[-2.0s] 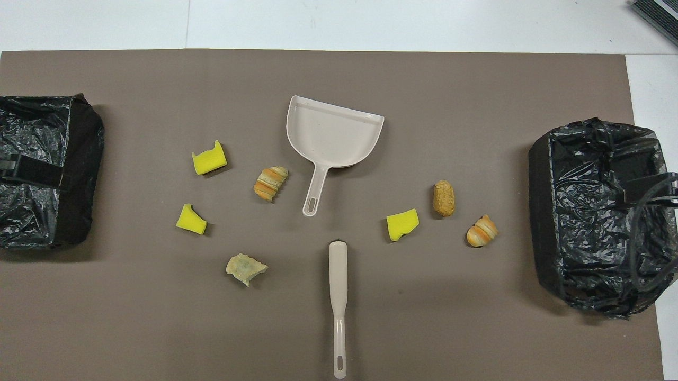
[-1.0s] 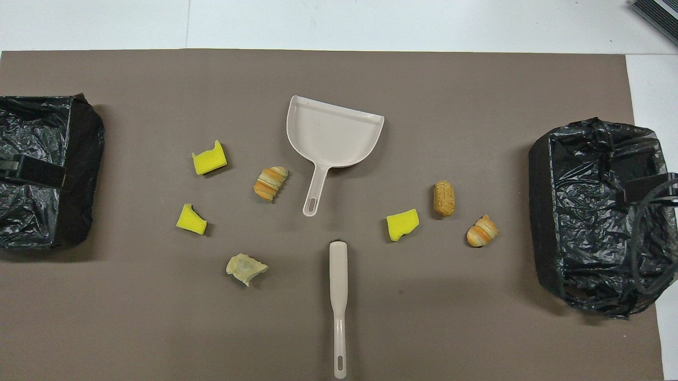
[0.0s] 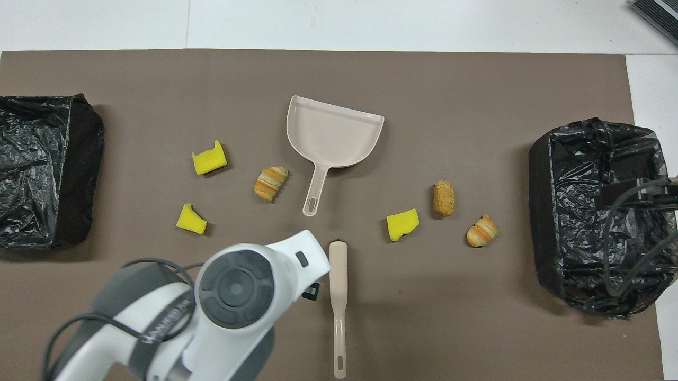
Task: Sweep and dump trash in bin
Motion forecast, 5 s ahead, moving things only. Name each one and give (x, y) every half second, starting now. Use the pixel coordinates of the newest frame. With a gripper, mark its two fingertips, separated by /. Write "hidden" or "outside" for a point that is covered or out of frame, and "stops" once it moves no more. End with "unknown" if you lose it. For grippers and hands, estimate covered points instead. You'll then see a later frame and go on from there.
beige hand brush: (338, 307) (338, 307) (331, 309) (297, 294) (225, 241) (182, 180) (174, 146) (190, 164) (198, 178) (194, 201) (173, 223)
larger yellow-green sponge piece: (210, 159) (210, 159) (210, 159) (210, 159) (210, 159) (210, 159) (211, 166) (213, 180) (214, 192) (213, 213) (213, 213)
robot's left gripper: (345, 313)/(305, 304) (349, 319)/(318, 313) (332, 324)/(322, 322) (270, 300)/(259, 296) (210, 238)/(199, 235) (154, 164)/(146, 157) (169, 151)/(164, 142) (194, 168)/(189, 159) (184, 206)/(181, 196) (176, 219)/(169, 210) (151, 262)/(139, 259)
robot's right gripper: (582, 173)/(528, 169) (463, 144)/(417, 129) (365, 167)/(325, 148) (331, 187)/(294, 171) (333, 192)/(297, 176) (327, 203)/(307, 196) (320, 198)/(317, 197) (319, 192)/(314, 191) (337, 199)/(306, 188) (334, 194)/(306, 183) (325, 192)/(313, 187)

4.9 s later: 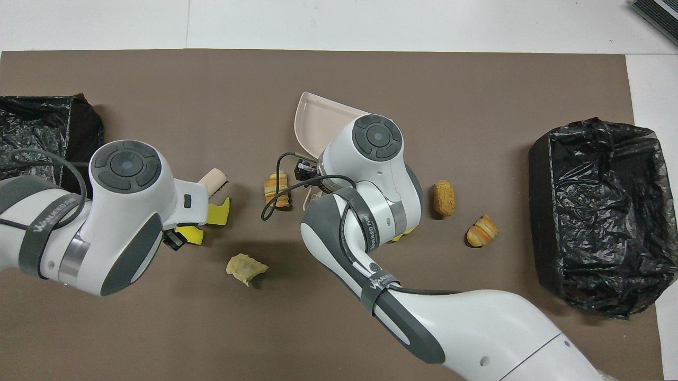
beige dustpan: (339, 145) (347, 139) (360, 132) (368, 143) (352, 167) (340, 185) (344, 198) (344, 204) (342, 204) (343, 201) (346, 199)
beige hand brush: (175, 215) (162, 267) (176, 264) (222, 272) (230, 286) (236, 287) (250, 259) (252, 243) (261, 243) (277, 255) (308, 268)
larger yellow-green sponge piece: (213, 213) (212, 213) (213, 212) (234, 205) (243, 202) (243, 202) (245, 198) (251, 188) (261, 180) (268, 185) (295, 196)
smaller yellow sponge piece: (189, 232) (189, 232) (196, 230) (235, 226) (251, 225) (251, 225) (253, 217) (258, 209) (268, 206) (284, 204) hidden
striped croissant piece: (276, 190) (276, 190) (276, 190) (276, 190) (276, 190) (276, 190) (276, 190) (279, 188) (286, 183) (289, 178) (291, 176)
pale torn bread piece: (246, 269) (246, 269) (246, 269) (262, 267) (268, 267) (269, 268) (276, 266) (278, 264) (278, 264) (287, 275) hidden
robot's left gripper: (154, 253)/(143, 248) (167, 280)/(155, 282) (215, 276)/(204, 280) (251, 281)/(240, 286) (237, 301)/(227, 307) (263, 275)/(256, 284) (273, 248)/(266, 256) (266, 249)/(257, 255) (264, 253)/(254, 256) (282, 265)/(271, 266) (315, 281)/(304, 281)
robot's right gripper: (324, 191)/(312, 186) (344, 190)/(330, 187) (416, 178)/(404, 185) (418, 172)/(414, 184) (394, 178)/(393, 190) (396, 178)/(397, 191) (402, 192)/(402, 204) stops

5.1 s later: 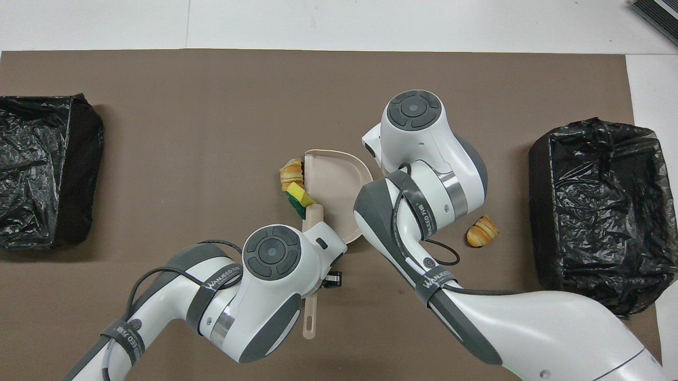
beige dustpan: (346, 199) (346, 197) (345, 197) (346, 202) (347, 208) (347, 208) (347, 208) (352, 216) (359, 235) (348, 246) (349, 246)
beige hand brush: (312, 270) (314, 278) (317, 279) (290, 245) (250, 200) (271, 219) (283, 250) (258, 281) (260, 298) (275, 290) (282, 282)
larger yellow-green sponge piece: (299, 198) (315, 195) (332, 201) (342, 211) (344, 217) (344, 218) (347, 220) (354, 226) (364, 246) (352, 259) (352, 261)
smaller yellow sponge piece: hidden hidden (317, 205) (324, 214) (328, 221) (328, 221) (334, 227) (342, 237) (351, 256) (336, 267) (337, 268)
striped croissant piece: (291, 176) (287, 177) (285, 177) (285, 177) (285, 177) (305, 185) (329, 193) (337, 202) (344, 222) (334, 230) (335, 231)
robot's left gripper: (318, 281)/(307, 280) (322, 287)/(311, 286) (327, 295)/(315, 295) (294, 256)/(282, 256) (247, 209)/(237, 208) (270, 230)/(261, 228) (295, 261)/(284, 260) (264, 293)/(252, 296) (269, 303)/(259, 309) (288, 295)/(280, 303) (300, 278)/(292, 286)
robot's right gripper: (403, 194)/(402, 206) (401, 194)/(399, 207) (400, 196)/(397, 208) (403, 199)/(401, 212) (404, 199)/(404, 212) (404, 200)/(404, 212) (404, 200)/(404, 212) (407, 199)/(409, 211) (417, 217)/(420, 229) (408, 238)/(409, 250) (407, 238)/(408, 251)

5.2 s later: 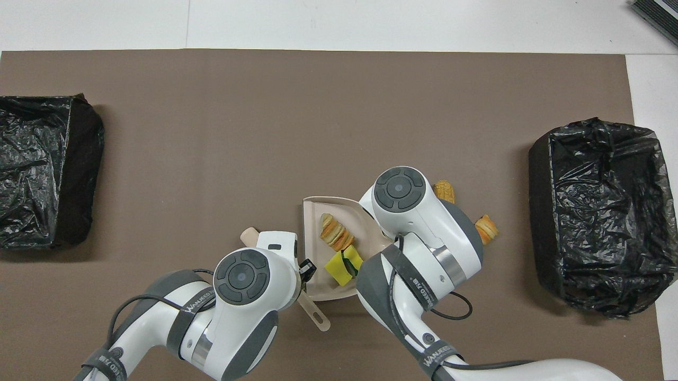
beige dustpan: (350, 247) (365, 244) (363, 254) (360, 258) (360, 257) (360, 257) (362, 256) (363, 241) (408, 188) (509, 151) (648, 184)
beige hand brush: (285, 278) (283, 286) (277, 295) (276, 297) (290, 295) (310, 293) (292, 274) (280, 283) (261, 273) (247, 289) (250, 315)
larger yellow-green sponge piece: (353, 261) (370, 257) (366, 265) (363, 268) (364, 267) (365, 266) (367, 265) (372, 251) (415, 206) (520, 178) (660, 210)
smaller yellow sponge piece: (338, 269) (355, 266) (352, 274) (350, 277) (351, 276) (353, 274) (356, 273) (357, 260) (397, 211) (497, 178) (638, 204)
striped croissant piece: (336, 232) (352, 230) (348, 240) (344, 243) (344, 242) (344, 242) (346, 242) (348, 224) (395, 171) (504, 134) (648, 162)
pale torn bread piece: hidden (300, 280) (301, 279) (302, 279) (303, 279) hidden (327, 286) (324, 266) (363, 210) (466, 170) (616, 211)
robot's left gripper: (298, 282)/(290, 289) (294, 292)/(285, 299) (286, 303)/(275, 307) (280, 309)/(269, 312) (303, 305)/(292, 307) (319, 305)/(307, 307) (303, 283)/(292, 287) (290, 291)/(278, 295) (272, 284)/(260, 286) (250, 302)/(238, 303) (256, 330)/(244, 331)
robot's right gripper: (410, 237)/(411, 250) (430, 229)/(431, 243) (420, 244)/(422, 257) (420, 243)/(422, 256) (420, 244)/(422, 257) (421, 244)/(422, 257) (421, 244)/(423, 257) (424, 237)/(425, 249) (466, 202)/(465, 215) (575, 178)/(574, 192) outside

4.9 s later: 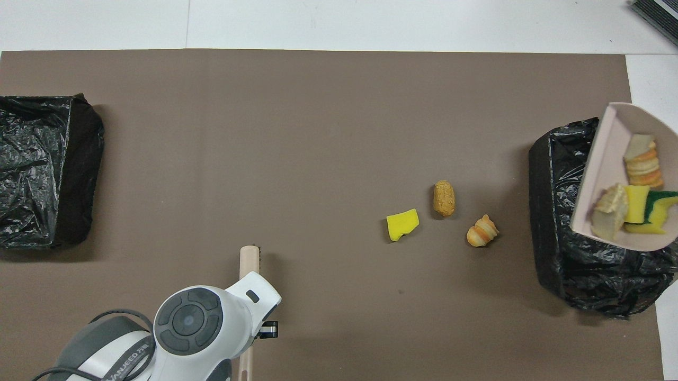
beige dustpan: (644, 183) (671, 190) (643, 191) (633, 198) (655, 192) (656, 155) (593, 120) (486, 103) (376, 124) (321, 144) (308, 161)
beige hand brush: (247, 314) (268, 321) (275, 322) (280, 323) stops
larger yellow-green sponge piece: (657, 211) (675, 208) (656, 203) (623, 211) (600, 215) (598, 205) (596, 197) stops
smaller yellow sponge piece: (634, 203) (663, 207) (640, 204) (602, 214) (582, 222) stops
striped croissant piece: (643, 162) (675, 162) (636, 169) (586, 184) (562, 198) (563, 200) (563, 200) hidden (563, 200) stops
pale torn bread piece: (609, 210) (650, 219) (622, 220) (578, 237) (567, 242) stops
robot's left gripper: (253, 330)/(241, 331) (273, 336)/(262, 336) (280, 339)/(269, 338) (291, 334)/(267, 332) (246, 275)/(198, 269) (149, 223)/(93, 214) (118, 197)/(59, 184) (113, 200)/(55, 189) (97, 199)/(38, 188) (85, 193)/(26, 182) (88, 194)/(29, 182)
robot's right gripper: outside outside outside outside outside outside outside/(668, 181) (519, 167)/(502, 171) (374, 187)/(360, 186) (309, 208)/(296, 205) (307, 215)/(294, 214)

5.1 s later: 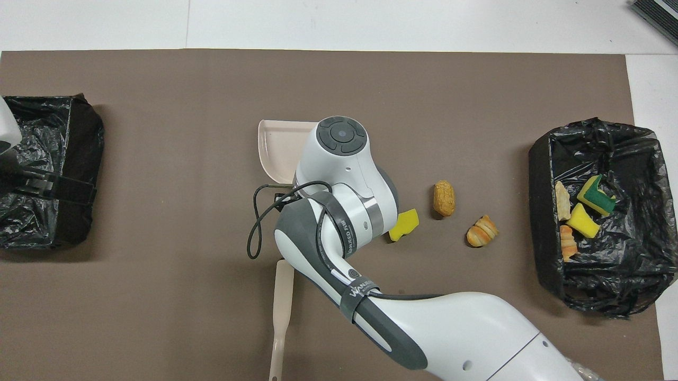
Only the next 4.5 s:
beige hand brush: (281, 323) (281, 323) (281, 323) (281, 323) (281, 323) (281, 323) (281, 323) (283, 321) (304, 320) (357, 305)
robot's left gripper: (88, 194)/(28, 182) (88, 194)/(28, 182) (94, 194)/(34, 181) (120, 191)/(63, 176) (221, 189)/(170, 177) (312, 203)/(271, 198) (317, 213)/(286, 210) (296, 204)/(283, 201) (266, 204)/(255, 196) (260, 209)/(253, 197)
robot's right gripper: (308, 219)/(295, 217) (311, 220)/(286, 218) (303, 242)/(261, 232) (281, 340)/(238, 330) outside (294, 378)/(254, 370) (284, 375)/(263, 372) (282, 367)/(270, 366) (295, 373)/(282, 371) (356, 362)/(343, 360)

